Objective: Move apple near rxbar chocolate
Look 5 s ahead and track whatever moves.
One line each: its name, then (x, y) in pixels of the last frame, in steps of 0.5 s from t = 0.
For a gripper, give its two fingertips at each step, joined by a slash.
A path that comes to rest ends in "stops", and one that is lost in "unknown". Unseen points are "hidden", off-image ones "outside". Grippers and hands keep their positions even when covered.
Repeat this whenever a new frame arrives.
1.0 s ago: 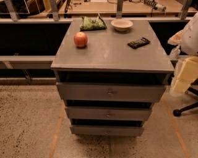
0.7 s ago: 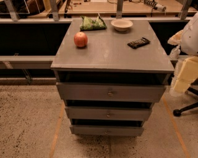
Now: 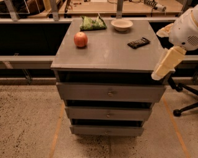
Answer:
robot gripper with yellow fingers: (155, 77)/(157, 34) (141, 64)/(150, 29) (132, 54)/(147, 24) (119, 48)/(135, 21) (106, 41)/(123, 19) (98, 40)/(112, 23) (94, 40)/(111, 23) (84, 38)/(101, 22) (78, 39)/(95, 24) (76, 42)/(86, 33) (75, 43)/(80, 36)

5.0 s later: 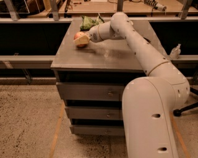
red apple: (81, 39) (90, 34) (99, 29) (106, 27) (108, 31) (110, 31) (114, 31) (119, 32) (124, 32) (124, 33) (124, 35)
robot gripper with yellow fingers: (75, 43)/(80, 36) (84, 37)/(89, 31) (92, 31)/(98, 26) (98, 28)/(104, 24) (101, 32)/(107, 27) (103, 31)/(110, 26) (107, 31)/(114, 27) (112, 32)/(119, 27) (118, 32)/(124, 27) (114, 32)/(127, 25) (111, 33)/(129, 23)

